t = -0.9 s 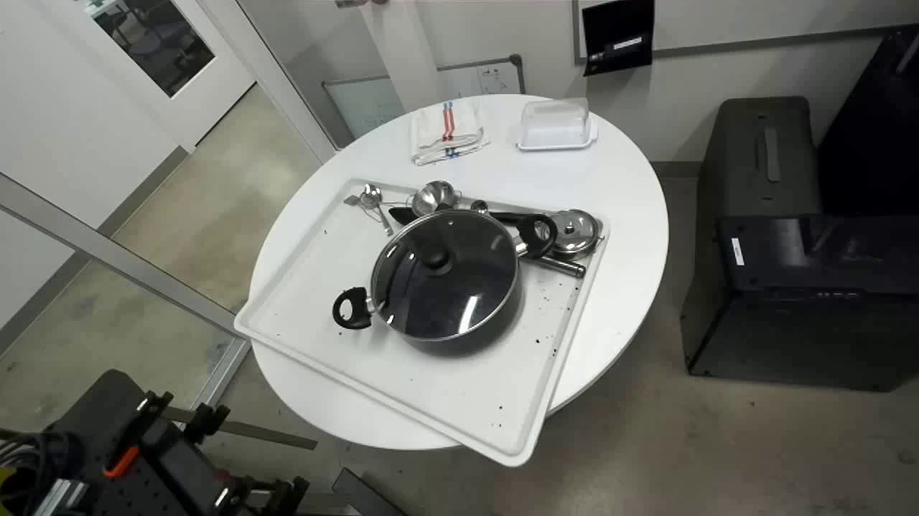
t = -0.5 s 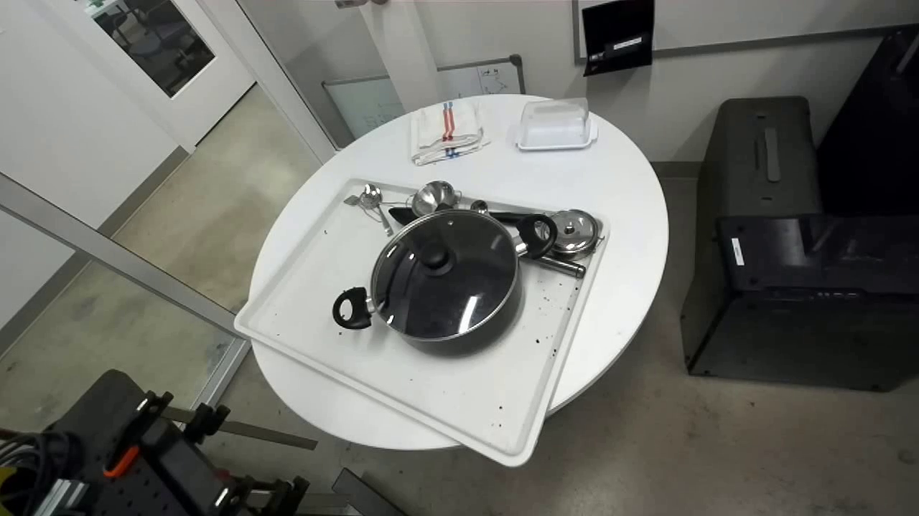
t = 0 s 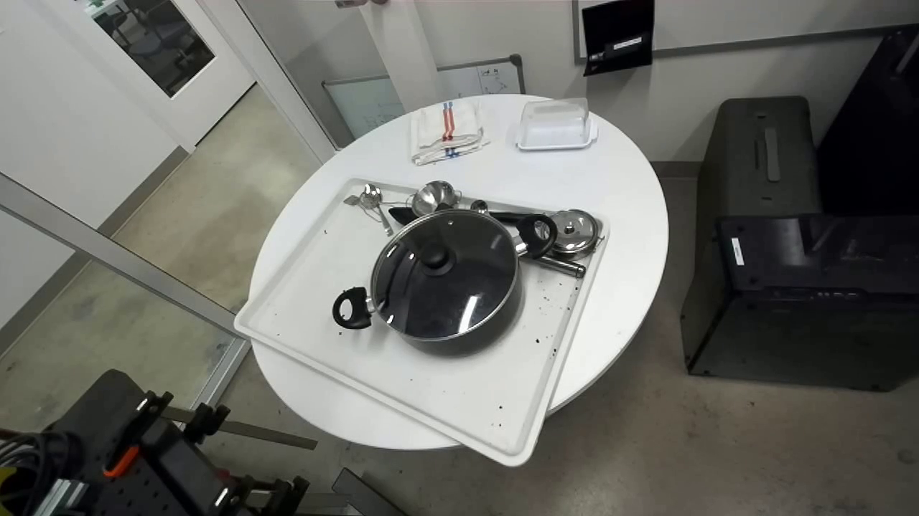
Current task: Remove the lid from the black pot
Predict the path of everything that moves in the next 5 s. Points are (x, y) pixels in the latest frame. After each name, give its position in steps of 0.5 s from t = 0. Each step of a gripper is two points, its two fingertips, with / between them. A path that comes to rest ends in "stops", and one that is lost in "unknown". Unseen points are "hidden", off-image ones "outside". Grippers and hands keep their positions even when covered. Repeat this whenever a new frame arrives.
gripper: outside (67, 270)/(20, 223) (241, 225)/(200, 190) (350, 217)/(312, 187) (413, 230)/(378, 201) (443, 255)/(410, 227) (455, 272)/(424, 244) (457, 281)/(426, 254) (450, 270)/(432, 256) (450, 271)/(433, 256) (448, 265)/(430, 249)

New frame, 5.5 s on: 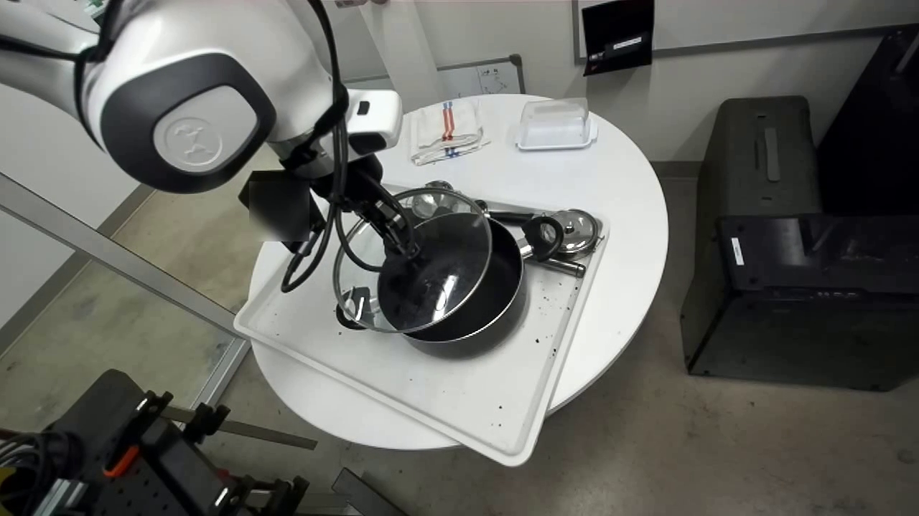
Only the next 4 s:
glass lid with black knob: (412, 259) (366, 250) (330, 241) (316, 242) (323, 253) (339, 267) (350, 278) stops
gripper: (414, 254)/(394, 240) (366, 241)/(346, 235) (320, 227)/(302, 226) (301, 229)/(284, 230) (320, 243)/(303, 244) (334, 258)/(318, 259) (346, 269)/(331, 270) stops

